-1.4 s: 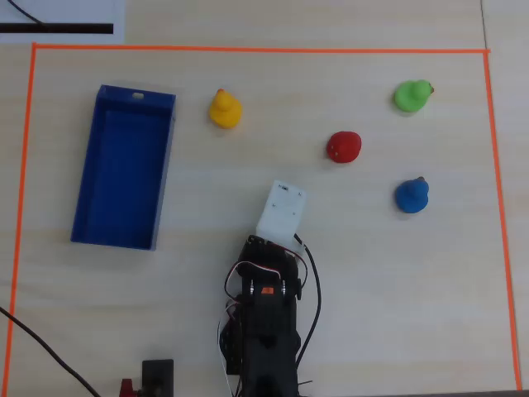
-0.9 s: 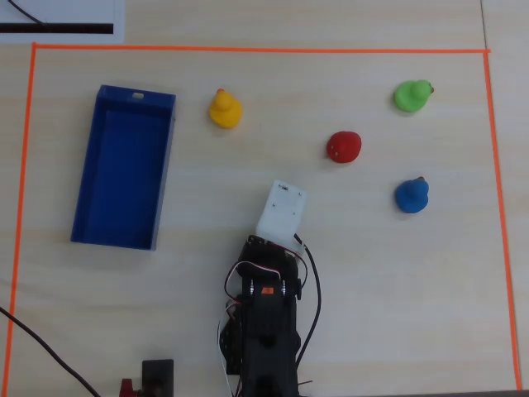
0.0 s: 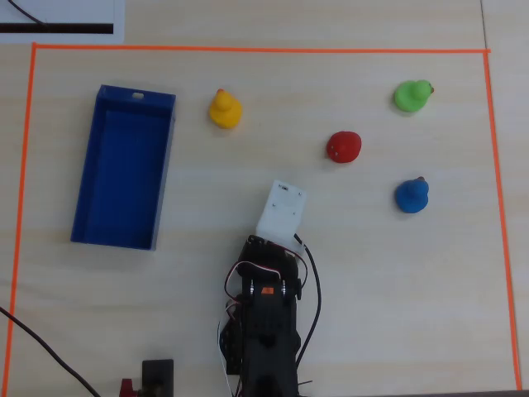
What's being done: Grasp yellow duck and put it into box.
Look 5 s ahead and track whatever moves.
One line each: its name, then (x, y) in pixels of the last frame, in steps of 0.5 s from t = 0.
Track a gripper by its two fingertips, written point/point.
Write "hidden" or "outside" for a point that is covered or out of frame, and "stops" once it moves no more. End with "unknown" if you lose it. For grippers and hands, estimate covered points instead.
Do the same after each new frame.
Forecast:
gripper: (265, 244)/(264, 244) (265, 244)/(264, 244) (265, 244)/(264, 244) (265, 244)/(264, 244) (265, 244)/(265, 244) (266, 203)/(235, 188) (247, 147)/(201, 123) (235, 125)/(190, 104) (247, 119)/(204, 102) (249, 107)/(242, 103) (217, 120)/(210, 116)

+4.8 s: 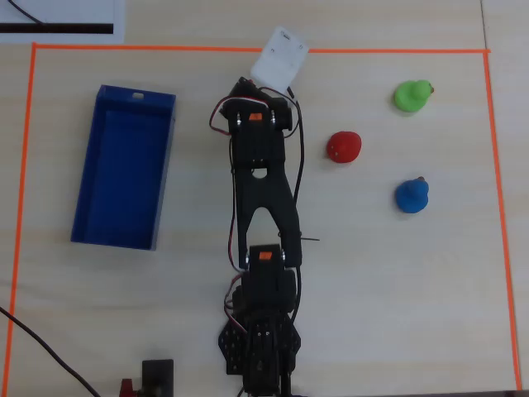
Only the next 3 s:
gripper: (250, 102)/(244, 98) (143, 176)/(136, 173) (139, 185)/(122, 181) (161, 171)/(130, 161) (242, 168)/(242, 168) (263, 231)/(263, 231) (266, 245)/(266, 245)

